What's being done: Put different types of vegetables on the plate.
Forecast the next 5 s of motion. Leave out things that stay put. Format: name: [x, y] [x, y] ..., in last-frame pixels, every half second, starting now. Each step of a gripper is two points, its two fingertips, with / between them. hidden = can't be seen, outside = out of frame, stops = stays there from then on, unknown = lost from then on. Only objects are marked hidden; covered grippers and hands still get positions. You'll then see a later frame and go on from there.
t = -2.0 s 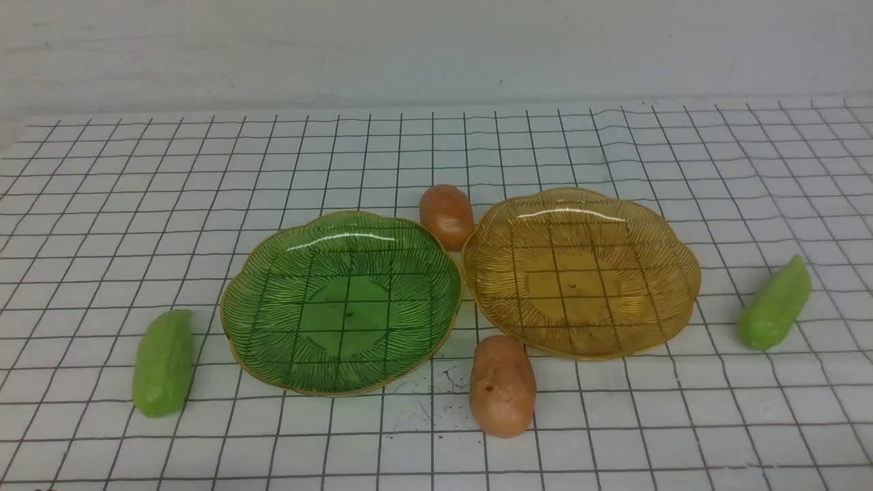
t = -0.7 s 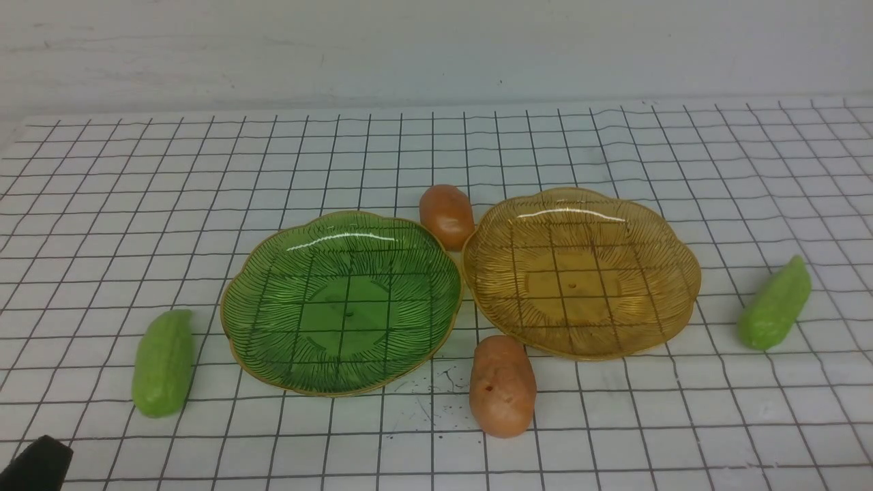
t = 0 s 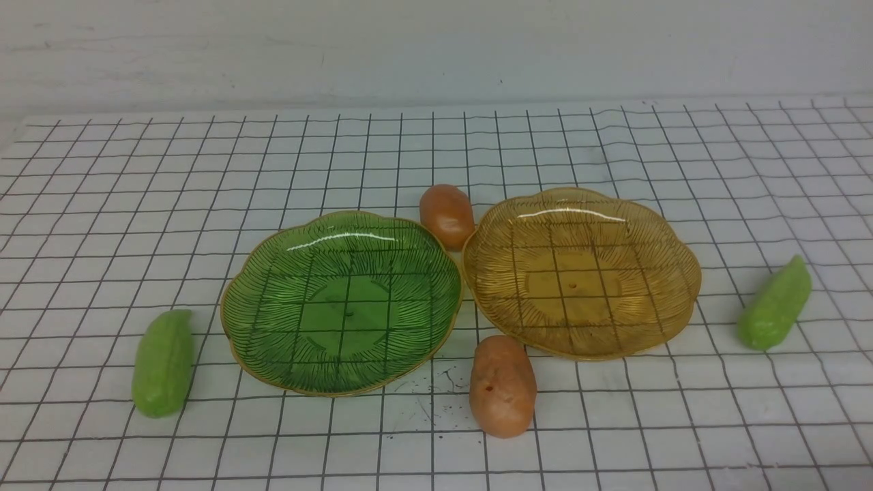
green gourd: [164, 363] [164, 363] [164, 363] [164, 363] [169, 342] [194, 240] [410, 205] [563, 226] [563, 241] stops
green gourd: [776, 306] [776, 306] [776, 306] [776, 306] [776, 306] [776, 306] [776, 306] [776, 306] [776, 306] [756, 240] [668, 240]
robot's left gripper: outside [130, 419]/[130, 419] [145, 329]/[145, 329] [104, 304]/[150, 304] [116, 375]/[184, 370] [107, 336]/[153, 334] [441, 190]/[484, 196] [542, 250]/[580, 260] [530, 229]/[579, 246] [496, 113]/[496, 113] [431, 316]/[431, 316]
robot's right gripper: outside outside outside outside [851, 395]/[851, 395] outside outside [804, 278]/[851, 295] [743, 300]/[805, 323] [784, 233]/[824, 245] [635, 257]/[670, 267]

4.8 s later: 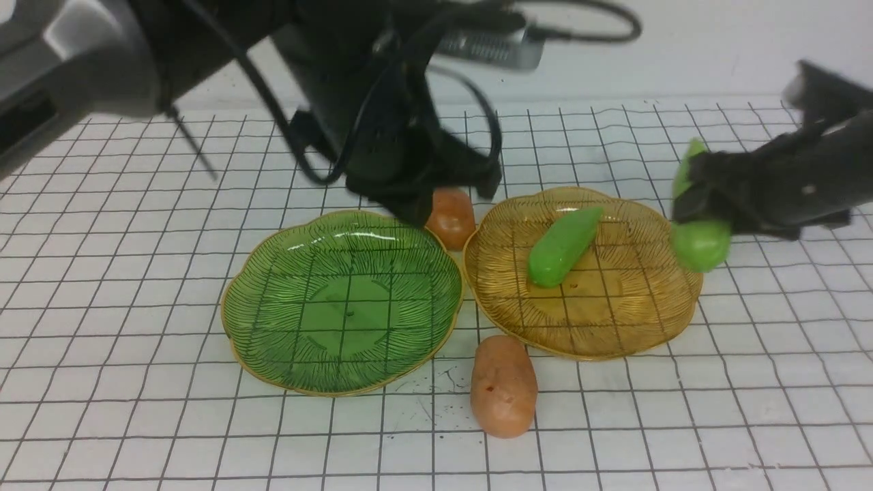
green gourd: [700, 209] [621, 286] [628, 293] stops
large brown potato: [503, 386] [503, 386] [503, 386] [486, 376] [469, 366] [338, 265] [293, 280] [278, 291] [289, 301] [303, 312] [303, 312]
small brown potato: [447, 217] [447, 217] [447, 217] [447, 217] [447, 217] [447, 217] [447, 217] [447, 217] [447, 217] [444, 217] [426, 215]
robot's left gripper: [426, 206]/[426, 206] [471, 376]/[478, 379] [463, 392]/[535, 422] [480, 399]/[552, 417] [464, 412]/[517, 427] [316, 241]/[374, 254] [264, 275]/[318, 284] [298, 206]/[364, 211] [428, 147]/[474, 147] [431, 209]/[473, 212] [433, 210]/[471, 213]
robot's right gripper: [682, 211]/[718, 222] [619, 274]/[670, 292] [683, 188]/[726, 189] [754, 114]/[800, 114] [753, 123]/[799, 123] [745, 103]/[789, 105] [712, 87]/[746, 89] [711, 96]/[744, 96] [706, 131]/[738, 130] [708, 151]/[741, 149] [709, 152]/[741, 149]

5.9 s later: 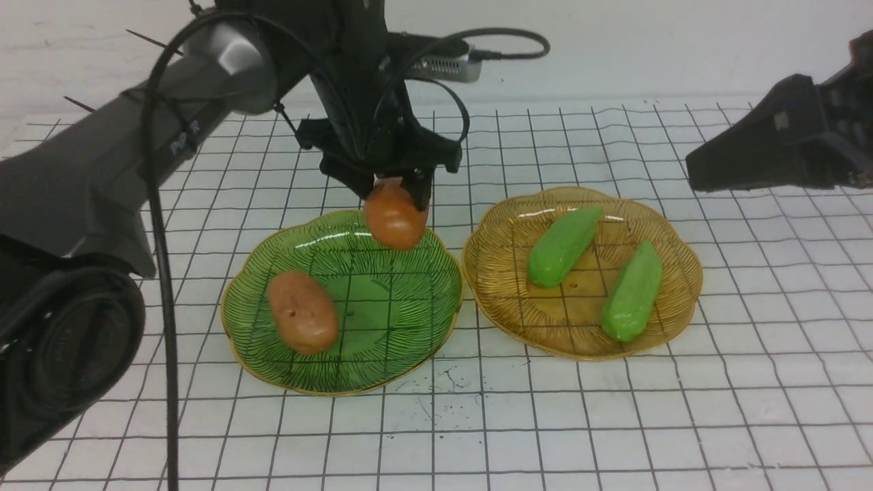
small brown potato: [394, 213] [388, 254] [366, 283] [352, 280] stops
robot's left gripper: [376, 193]/[421, 201] [368, 226]/[422, 238] [378, 133]/[382, 133] [253, 76]/[253, 76] [62, 298]/[62, 298] [48, 458]/[48, 458] [3, 430]/[3, 430] [53, 487]/[53, 487] outside stops
robot's right gripper: [695, 172]/[723, 171] [715, 178]/[725, 177] outside outside outside outside outside outside outside outside outside

